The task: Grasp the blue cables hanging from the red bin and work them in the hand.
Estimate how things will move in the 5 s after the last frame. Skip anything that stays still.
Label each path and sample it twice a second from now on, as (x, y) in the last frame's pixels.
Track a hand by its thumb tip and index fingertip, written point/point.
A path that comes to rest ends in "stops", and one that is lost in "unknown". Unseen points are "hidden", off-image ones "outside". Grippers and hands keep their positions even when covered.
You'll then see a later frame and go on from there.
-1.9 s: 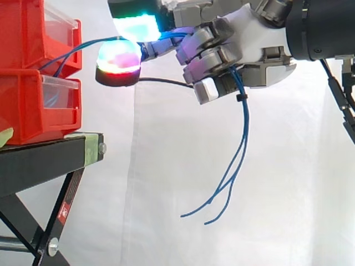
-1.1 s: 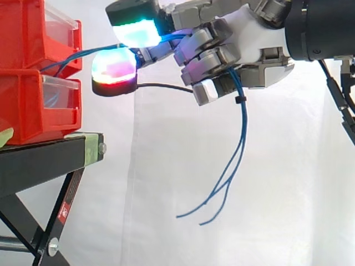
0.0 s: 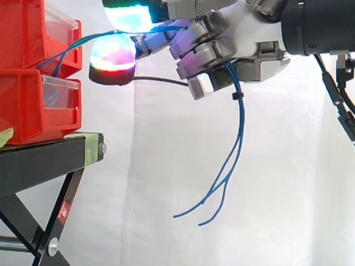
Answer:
blue cable bundle: (232, 73) (234, 75) (230, 69) (231, 70) (230, 71) (229, 71) (230, 73) (231, 72) (232, 74) (233, 72) (230, 63)
robot hand with glowing fingertips: (118, 22)/(109, 44) (127, 32)/(110, 49) (125, 23)/(104, 40) (125, 28)/(105, 45) (118, 21)/(107, 43) (111, 14)/(109, 41) (113, 29)/(109, 46) (112, 13)/(108, 45) (116, 8)/(112, 48) (118, 20)/(121, 53) (116, 21)/(118, 45)

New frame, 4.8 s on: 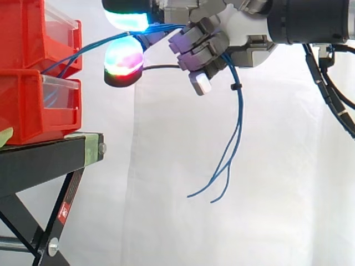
blue cable bundle: (230, 65) (230, 61) (229, 58) (229, 55) (231, 58) (232, 59) (232, 60) (232, 60) (234, 63) (236, 66) (235, 63)
robot hand with glowing fingertips: (116, 21)/(119, 47) (116, 20)/(116, 43) (115, 18)/(113, 39) (115, 18)/(110, 37) (118, 23)/(111, 41) (117, 26)/(112, 44) (117, 28)/(113, 46) (119, 32)/(113, 49) (121, 40)/(114, 55) (122, 47)/(116, 63) (121, 46)/(116, 61)

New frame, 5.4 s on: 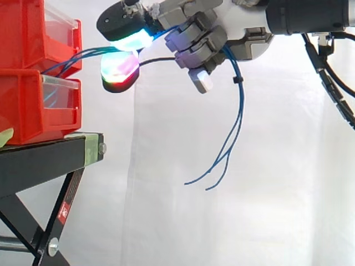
blue cable bundle: (232, 58) (234, 60) (236, 61) (236, 61) (236, 61) (235, 60) (235, 60) (236, 61) (234, 58) (231, 50) (232, 48)
robot hand with glowing fingertips: (122, 45)/(116, 58) (123, 49)/(118, 62) (122, 51)/(118, 62) (116, 38)/(116, 58) (113, 27)/(116, 56) (113, 28)/(116, 56) (116, 28)/(119, 54) (120, 27)/(125, 53) (118, 26)/(124, 50) (115, 27)/(123, 43) (117, 26)/(124, 42)

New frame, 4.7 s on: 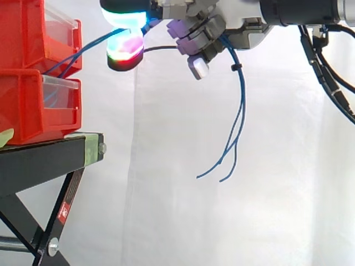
blue cable bundle: (230, 48) (234, 49) (236, 51) (238, 54) (239, 57) (241, 57) (238, 49) (236, 47) (235, 48) (234, 50) (234, 52)
robot hand with glowing fingertips: (113, 20)/(120, 38) (121, 30)/(126, 44) (125, 37)/(129, 49) (123, 38)/(128, 51) (122, 39)/(127, 53) (121, 39)/(128, 54) (118, 29)/(125, 45) (122, 35)/(125, 48) (122, 34)/(122, 46) (121, 30)/(119, 43) (121, 29)/(116, 42)

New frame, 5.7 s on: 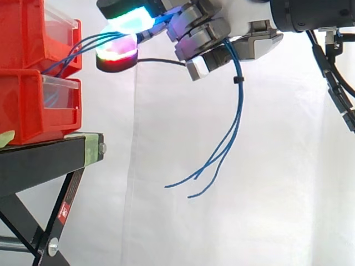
robot hand with glowing fingertips: (121, 27)/(113, 40) (117, 17)/(110, 33) (115, 12)/(108, 29) (115, 8)/(107, 25) (117, 2)/(107, 18) (115, 1)/(107, 14) (113, 0)/(107, 10) (111, 0)/(106, 6) (110, 0)/(105, 6) (109, 0)/(105, 7) (114, 0)/(105, 12)

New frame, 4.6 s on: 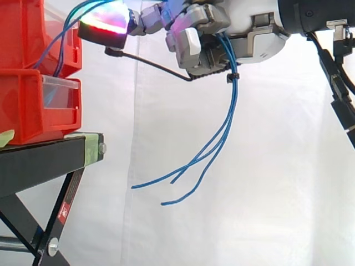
blue cable bundle: (230, 52) (230, 53) (231, 54) (228, 55) (226, 54) (226, 53) (225, 51) (235, 67) (241, 73) (243, 72) (238, 63)
robot hand with glowing fingertips: (109, 0)/(105, 7) (114, 0)/(105, 12) (110, 0)/(104, 9) (103, 0)/(101, 2) (98, 0)/(97, 0) (94, 0)/(93, 0) (92, 0)/(92, 0) (100, 0)/(98, 20) (112, 1)/(109, 29) (122, 1)/(118, 30) (123, 0)/(117, 18)

